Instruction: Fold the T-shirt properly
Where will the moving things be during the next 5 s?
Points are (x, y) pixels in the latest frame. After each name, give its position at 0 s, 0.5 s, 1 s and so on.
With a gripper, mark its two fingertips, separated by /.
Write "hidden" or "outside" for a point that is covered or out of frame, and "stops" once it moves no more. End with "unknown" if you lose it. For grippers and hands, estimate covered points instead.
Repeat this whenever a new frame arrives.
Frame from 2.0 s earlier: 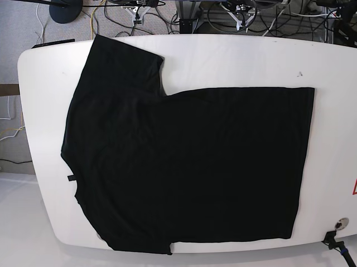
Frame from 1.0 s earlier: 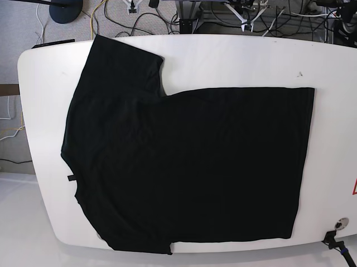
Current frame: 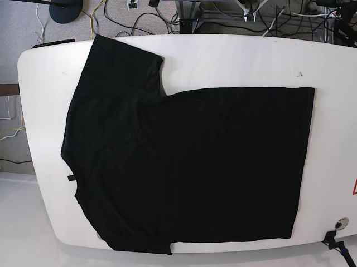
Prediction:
robot's left gripper: (245, 6)/(244, 6) outside outside outside (273, 17)/(258, 14) (284, 65)/(268, 64) (304, 85)/(290, 86) (306, 85)/(293, 86) (306, 84)/(292, 86) (306, 85)/(293, 86) (326, 91)/(312, 95)
robot's right gripper: outside outside outside outside (123, 11)/(122, 11) (131, 52)/(114, 53) (93, 70)/(82, 65) (91, 62)/(82, 56) (103, 56)/(95, 51) (112, 56)/(105, 52) (109, 55)/(109, 54)

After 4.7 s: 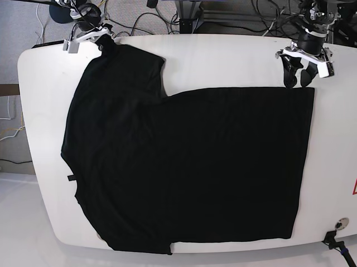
black T-shirt: (178, 156) (178, 156) (179, 156) (180, 155) (181, 155) (181, 148) (180, 144) (180, 144) (180, 144) (182, 139) (184, 134)
robot's left gripper: (306, 88)/(293, 90) (333, 90)/(320, 97) (322, 91)/(311, 98) (306, 102)/(300, 105) (305, 95)/(305, 95) (315, 65)/(314, 65) (323, 86)/(312, 92) (328, 89)/(317, 95) (308, 103)/(300, 106) (309, 95)/(309, 96) (310, 70)/(310, 70)
robot's right gripper: (110, 55)/(109, 55) (109, 55)/(109, 55) (109, 56)/(109, 55) (109, 56)/(109, 55) (109, 57)/(109, 57) (111, 29)/(111, 29) (109, 41)/(109, 41) (109, 45)/(109, 44) (109, 45)/(109, 45) (109, 46)/(109, 46) (114, 35)/(114, 35)

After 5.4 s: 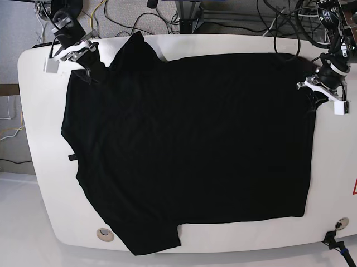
black T-shirt: (185, 139) (185, 140) (185, 140) (185, 140) (185, 140) (184, 138) (186, 136) (191, 141) (193, 153) (193, 157) (193, 162)
robot's left gripper: (310, 114)/(309, 114) (324, 96)/(322, 96) (335, 60)/(322, 63) (324, 64)/(313, 68) (311, 72)/(305, 74) (305, 74)/(305, 74) (306, 58)/(305, 58) (314, 103)/(313, 103) (313, 133)/(312, 133) (316, 150)/(316, 150) (314, 149)/(314, 149)
robot's right gripper: (104, 81)/(104, 81) (107, 99)/(107, 98) (109, 94)/(108, 94) (108, 93)/(108, 93) (108, 93)/(108, 93) (108, 93)/(108, 93) (109, 88)/(109, 88) (104, 112)/(104, 112) (97, 148)/(96, 148) (92, 171)/(92, 170) (93, 175)/(92, 175)

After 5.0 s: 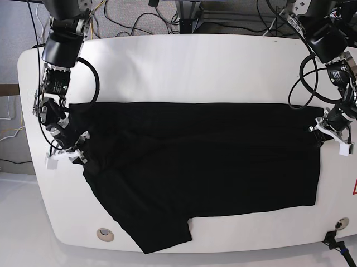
black T-shirt: (193, 162) (194, 164) (194, 164) (194, 164) (194, 164) (194, 164) (195, 164) (198, 153) (203, 133) (209, 114) (211, 106)
robot's left gripper: (314, 149)/(314, 149) (330, 151)/(322, 153) (345, 154)/(337, 154) (337, 130)/(328, 128) (338, 125)/(330, 124) (350, 133)/(338, 132) (331, 125)/(319, 125) (322, 125)/(321, 125) (327, 92)/(326, 92) (338, 71)/(336, 71) (345, 70)/(334, 66)
robot's right gripper: (93, 175)/(92, 175) (102, 193)/(95, 184) (85, 170)/(69, 166) (82, 134)/(63, 134) (87, 122)/(68, 122) (87, 122)/(86, 122) (89, 123)/(88, 123) (89, 123)/(88, 123) (98, 86)/(97, 86) (94, 56)/(92, 56) (97, 60)/(86, 62)

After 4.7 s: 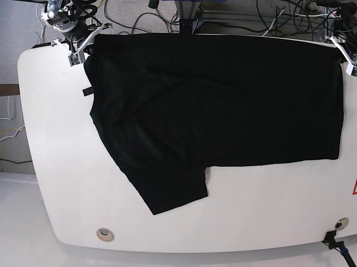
robot's left gripper: (339, 65)/(338, 65) (356, 76)/(343, 71) outside (353, 159)/(342, 160) (354, 149)/(344, 153) (344, 142)/(334, 147) (330, 150)/(320, 152) (327, 151)/(326, 151) (328, 148)/(327, 148) (328, 148)/(327, 148) (330, 153)/(329, 153)
robot's right gripper: (94, 55)/(92, 56) (99, 68)/(82, 71) (94, 116)/(75, 119) (97, 118)/(80, 121) (98, 117)/(80, 120) (97, 113)/(80, 116) (95, 119)/(77, 122) (104, 175)/(88, 176) (119, 181)/(106, 177) (142, 179)/(128, 176) (139, 175)/(138, 175)

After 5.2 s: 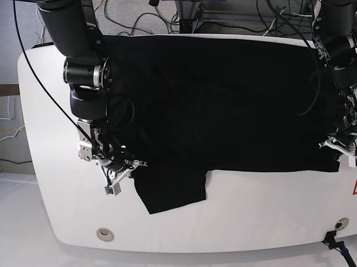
black T-shirt: (212, 111) (213, 108) (213, 95) (214, 86) (216, 80) (214, 80) (214, 80) (214, 80) (215, 80) (220, 76) (219, 76)
robot's left gripper: (333, 158)/(332, 158) (335, 156)/(334, 156) (335, 140)/(335, 140) (340, 124)/(340, 124) (352, 114)/(343, 113) outside/(349, 120) (353, 121)/(341, 122) (341, 118)/(334, 119) (340, 119)/(340, 119) outside (352, 108)/(351, 108)
robot's right gripper: (137, 177)/(136, 177) (130, 175)/(128, 175) (122, 141)/(121, 141) (124, 113)/(123, 113) (126, 97)/(110, 103) (122, 102)/(106, 109) (123, 101)/(107, 108) (125, 101)/(109, 108) (126, 101)/(110, 108) (127, 105)/(111, 112) (135, 130)/(118, 137)

